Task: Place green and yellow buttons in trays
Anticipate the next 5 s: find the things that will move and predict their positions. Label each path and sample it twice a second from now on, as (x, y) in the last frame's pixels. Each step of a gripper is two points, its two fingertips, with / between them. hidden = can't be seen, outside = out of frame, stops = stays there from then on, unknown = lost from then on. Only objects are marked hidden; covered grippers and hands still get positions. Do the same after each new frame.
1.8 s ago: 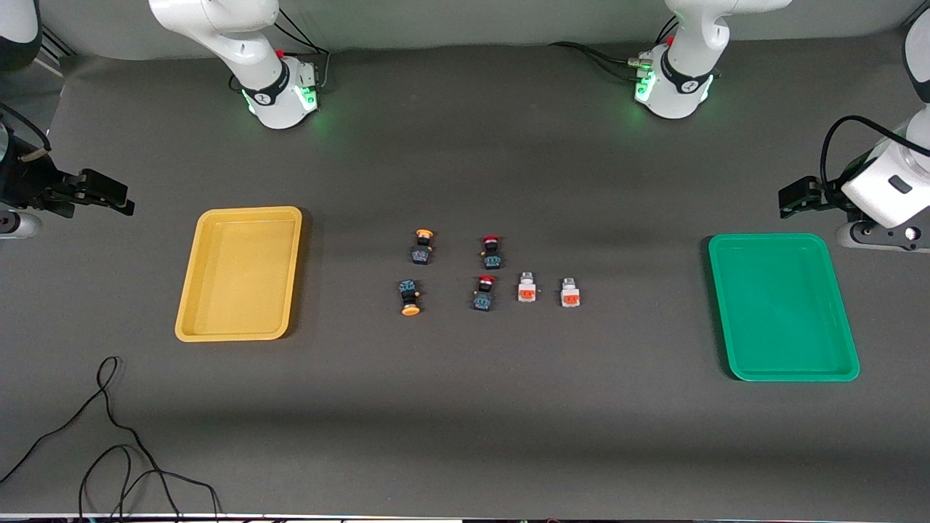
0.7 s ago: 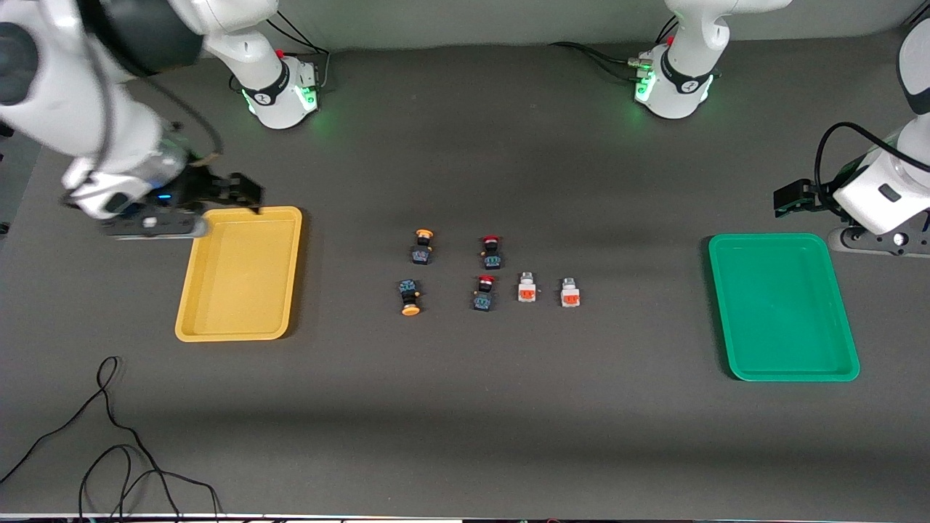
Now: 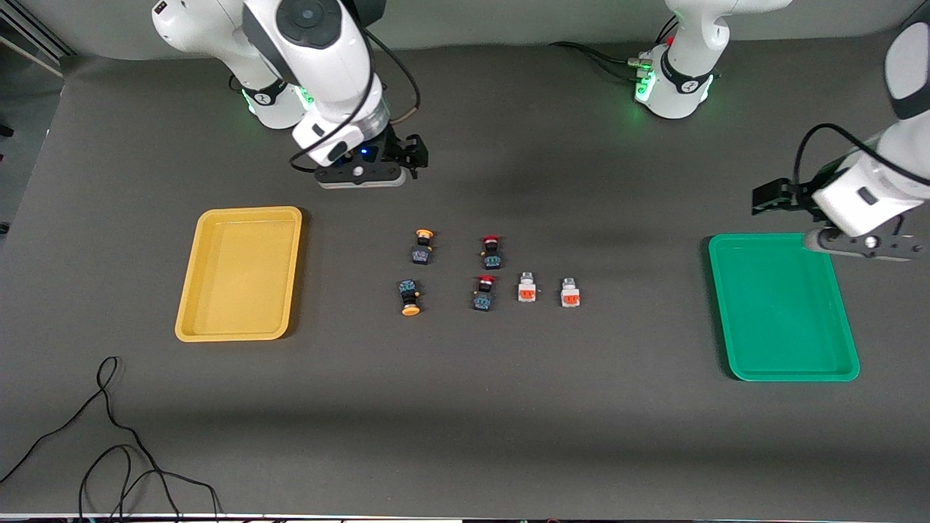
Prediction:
yellow-capped black button: (423, 245) hidden hidden hidden hidden hidden hidden (334, 216) (235, 236) (171, 257) (205, 269)
white and orange button: (570, 292) (570, 292) (570, 292) (570, 292) hidden hidden hidden (679, 269) (761, 292) (822, 312) (806, 308)
robot's left gripper: (753, 210)/(808, 217) (673, 226)/(725, 230) (602, 260)/(649, 260) (566, 297)/(607, 295) (548, 298)/(586, 298) (553, 294)/(582, 294) (562, 296)/(579, 295) (640, 276)/(661, 273) (781, 282)/(805, 280) (807, 313)/(827, 315) (795, 309)/(813, 311)
robot's right gripper: (366, 179)/(414, 177) (383, 218)/(424, 217) (397, 248)/(434, 247) (402, 265)/(435, 265) (407, 268)/(429, 268) (414, 267)/(428, 267) (408, 260)/(424, 260) (349, 243)/(368, 242) (175, 271)/(194, 267) (167, 282)/(183, 278) (202, 286)/(216, 283)

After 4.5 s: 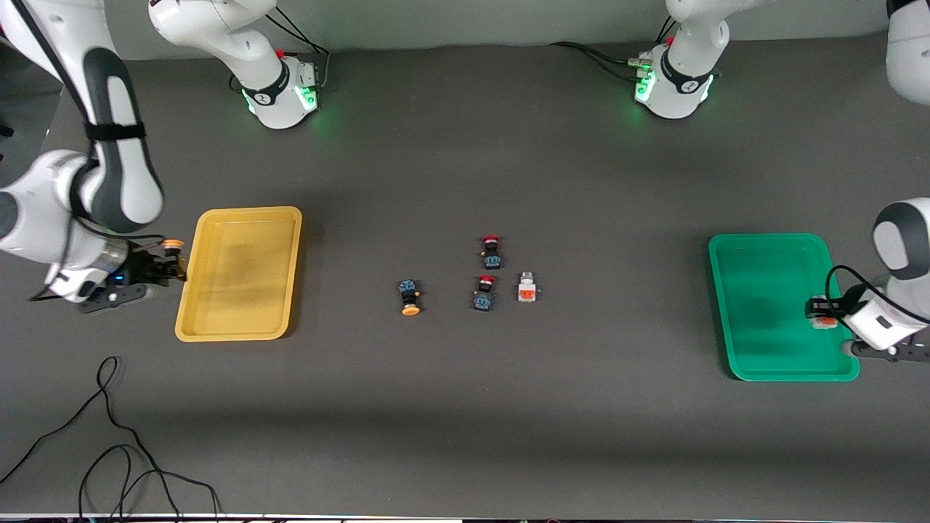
yellow-capped black button: (171, 257) (205, 269) (215, 272) stops
robot's left gripper: (807, 313)/(827, 315) (795, 309)/(813, 311) (796, 307)/(819, 311) (806, 296)/(849, 305) (827, 262)/(880, 271) (692, 277)/(740, 277) (600, 288)/(646, 282) (551, 297)/(593, 294) (518, 295)/(557, 298) (511, 296)/(548, 300) (517, 297)/(536, 299)
robot's right gripper: (167, 282)/(183, 278) (202, 286)/(216, 283) (200, 297)/(227, 289) (143, 301)/(184, 288) (192, 297)/(241, 289) (337, 286)/(383, 287) (376, 299)/(418, 298) (389, 311)/(426, 307) (397, 309)/(424, 307) (397, 311)/(412, 310) (376, 295)/(393, 294)

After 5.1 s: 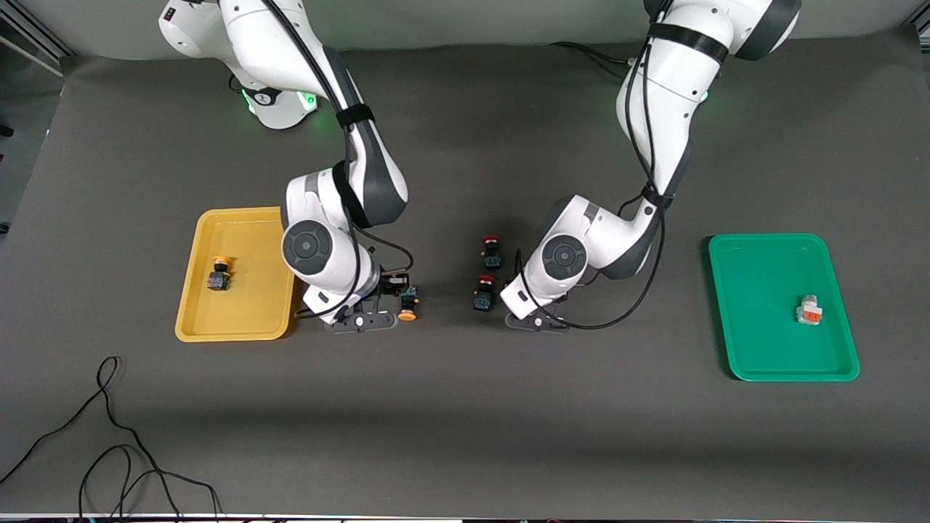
yellow-capped black button: (408, 302) (408, 302) (410, 305) (406, 305) (405, 305) (341, 287) (266, 265) (217, 252) (232, 259) (248, 266) (259, 272)
white and orange button: hidden hidden (705, 275) (786, 287) (793, 299) (786, 304) (779, 307) stops
robot's left gripper: (518, 297)/(535, 299) (550, 290)/(568, 290) (670, 291)/(694, 290) (775, 300)/(798, 303) (781, 312)/(801, 316) (762, 320)/(780, 324) (760, 316)/(800, 324) (812, 272)/(864, 282) (827, 218)/(889, 227) (770, 206)/(832, 214) (766, 212)/(827, 220)
robot's right gripper: (378, 295)/(395, 293) (400, 307)/(415, 306) (401, 311)/(417, 310) (395, 313)/(411, 313) (396, 314)/(409, 313) (388, 297)/(402, 296) (292, 264)/(308, 262) (190, 270)/(206, 266) (236, 274)/(249, 271) (244, 278)/(261, 274) (225, 285)/(262, 276)

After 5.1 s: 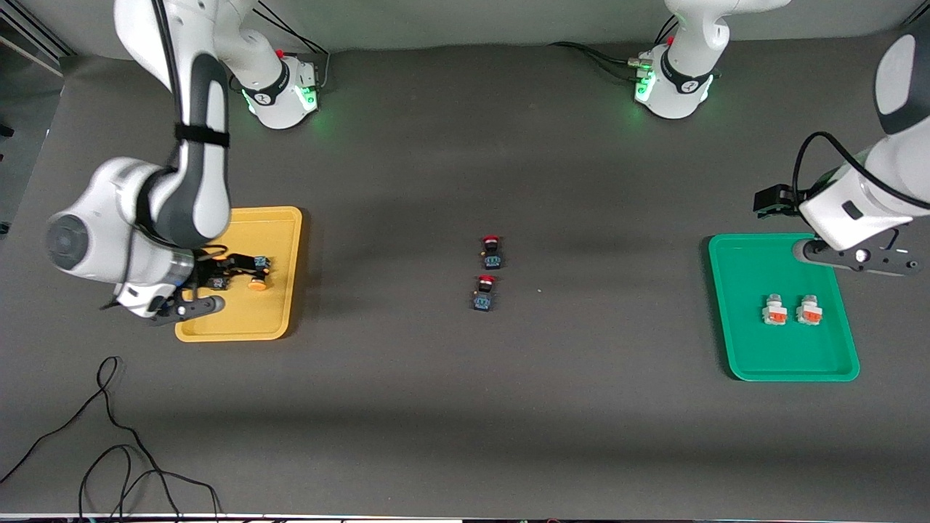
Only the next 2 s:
robot's right gripper: (212, 282)/(252, 272) (163, 260)/(210, 245) (134, 240)/(188, 230) (99, 211)/(153, 203) (74, 203)/(127, 198)

